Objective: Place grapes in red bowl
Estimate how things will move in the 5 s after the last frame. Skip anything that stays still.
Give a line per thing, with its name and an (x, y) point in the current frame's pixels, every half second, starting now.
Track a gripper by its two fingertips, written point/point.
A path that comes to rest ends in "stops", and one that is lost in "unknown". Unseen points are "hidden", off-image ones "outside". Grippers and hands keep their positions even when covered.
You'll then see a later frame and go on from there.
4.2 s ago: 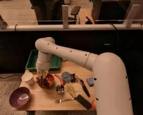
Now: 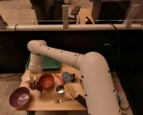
bunch of dark purple grapes: (36, 86) (39, 84) (43, 82) (47, 80) (49, 79) (48, 78) (47, 78) (46, 78) stops
robot's right gripper: (33, 83)/(32, 83) (36, 80)/(35, 80) (41, 79)/(40, 79) (46, 77)/(45, 77) (48, 76)/(47, 76) (47, 75)/(46, 75) (46, 75)/(45, 75) (45, 75)/(44, 75) (45, 75)/(44, 75) (45, 75)/(44, 75) (50, 76)/(39, 75)

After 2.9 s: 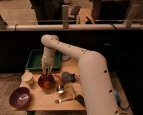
bunch of dark purple grapes: (47, 78) (47, 78) (46, 79) (46, 79) (46, 79) (46, 80) (46, 82) stops
robot's right gripper: (46, 75)/(45, 75) (45, 75)/(44, 75) (45, 75)/(44, 75) (45, 75)/(44, 75) (49, 76)/(40, 75) (53, 76)/(36, 75) stops

